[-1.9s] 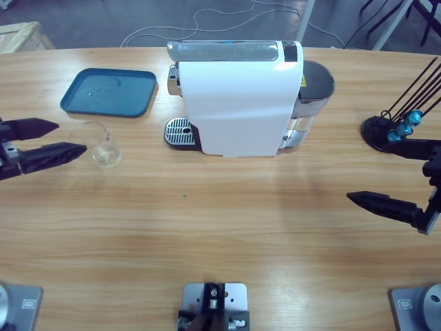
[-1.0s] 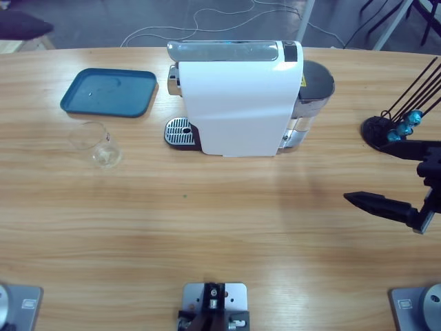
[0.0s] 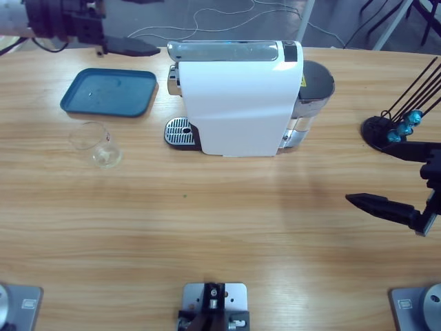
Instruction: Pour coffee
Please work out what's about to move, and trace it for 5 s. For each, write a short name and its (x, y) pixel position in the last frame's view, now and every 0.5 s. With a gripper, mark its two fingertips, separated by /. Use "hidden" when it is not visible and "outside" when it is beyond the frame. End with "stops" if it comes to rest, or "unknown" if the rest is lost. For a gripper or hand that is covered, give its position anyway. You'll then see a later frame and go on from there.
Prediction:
silver coffee machine lid: (223, 51) (223, 51) (248, 31) (274, 12) stops
left gripper: (161, 50)/(164, 0) (172, 50)/(173, 8) outside outside outside outside (41, 132)/(2, 119) (38, 130)/(1, 118) (37, 129)/(0, 117) stops
right gripper: (345, 197)/(380, 150) (345, 196)/(380, 149) (346, 195)/(381, 148) (348, 194)/(383, 146) (358, 181)/(391, 141) (378, 152)/(406, 128) (399, 122)/(421, 115) (400, 114)/(422, 110) (399, 115)/(422, 110) (399, 117)/(420, 108) (399, 119)/(417, 108)

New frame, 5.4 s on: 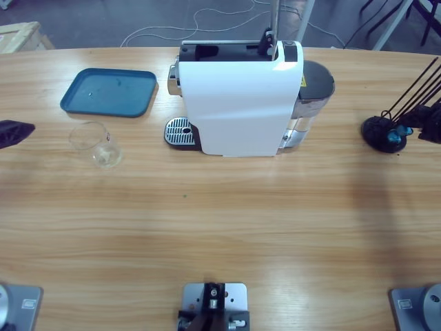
blue coffee capsule: hidden (413, 118) (413, 118) (413, 118) (429, 105) hidden hidden (185, 29) (196, 42) (192, 37) (195, 40)
left gripper: (35, 127)/(0, 115) (36, 127)/(0, 116) (36, 128)/(0, 116) (36, 128)/(0, 116) (36, 128)/(0, 116) (36, 127)/(0, 115) (36, 127)/(0, 115) (34, 127)/(0, 115) (34, 127)/(0, 115) (31, 125)/(0, 114) (27, 123)/(0, 112)
right gripper: (398, 120)/(416, 109) (397, 123)/(424, 115) (402, 122)/(422, 113) (404, 122)/(417, 111) (423, 112)/(431, 99) outside outside (188, 48)/(195, 21) (201, 57)/(205, 33) (196, 52)/(201, 28) (197, 55)/(203, 32)

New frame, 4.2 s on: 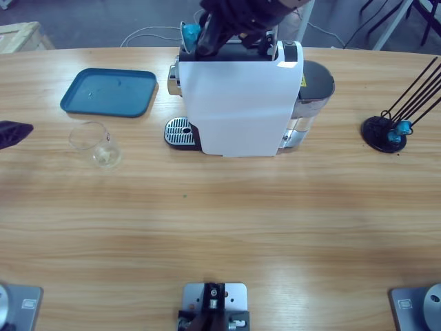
silver coffee machine lid: (275, 12) (275, 12) (275, 12) (275, 12) (275, 12) (275, 12) (275, 12) (271, 12) (256, 13) (234, 18) (221, 40)
left gripper: (33, 127)/(0, 115) (29, 124)/(0, 113) (25, 122)/(0, 111) (24, 121)/(0, 110) (25, 121)/(0, 110) stops
right gripper: (195, 51)/(200, 26) (197, 54)/(202, 30) (198, 56)/(204, 33) (198, 59)/(205, 39) outside outside outside outside outside outside (172, 37)/(179, 23)

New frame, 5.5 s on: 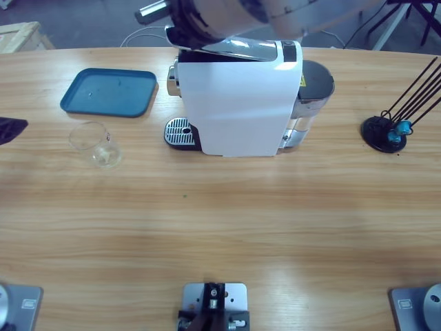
clear glass cup: (96, 144) (96, 144) (96, 144) (96, 144) (96, 144) (96, 144) (99, 142) (140, 113) (162, 107) (172, 112) (172, 115)
left gripper: (28, 122)/(0, 110) (42, 122)/(8, 109) (56, 121)/(16, 108) (74, 126)/(33, 112) (98, 138)/(60, 125) (120, 146)/(85, 134) (121, 143)/(96, 137) (162, 122)/(134, 101) (180, 114)/(156, 97) (189, 120)/(168, 102) (188, 130)/(167, 110)
right gripper: (172, 41)/(178, 27) (244, 36)/(253, 19) (317, 32)/(328, 12) (368, 56)/(386, 27) (387, 123)/(418, 76) (394, 165)/(433, 108) (390, 165)/(429, 109) (383, 171)/(422, 114) (393, 172)/(432, 113) (394, 176)/(431, 116) (393, 177)/(431, 118)

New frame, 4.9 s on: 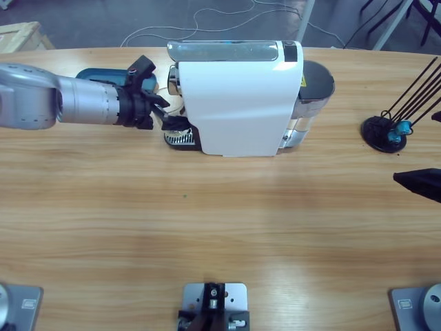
left gripper: (191, 126)/(170, 105) (176, 150)/(153, 128) (76, 148)/(44, 115) (23, 161)/(0, 131) (21, 158)/(0, 128) (20, 157)/(0, 127) (20, 157)/(0, 127) (21, 157)/(0, 127) (23, 157)/(0, 127) (25, 157)/(0, 127) (29, 159)/(3, 128)
right gripper: (393, 177)/(431, 117) (395, 179)/(432, 120) (389, 158)/(422, 103) (328, 18)/(327, 0) (304, 27)/(296, 0) (290, 35)/(277, 0) (288, 40)/(275, 2) (289, 41)/(276, 3) outside outside (298, 4)/(286, 0)

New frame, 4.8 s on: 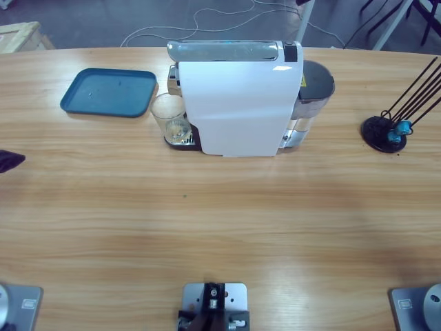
left gripper: (25, 157)/(0, 127) (35, 161)/(7, 130) (44, 166)/(15, 134) (50, 167)/(19, 135) (50, 164)/(19, 133) (50, 164)/(20, 134) (50, 164)/(20, 134) (53, 163)/(22, 133) (78, 158)/(48, 129) (147, 141)/(119, 117) (183, 127)/(158, 105)

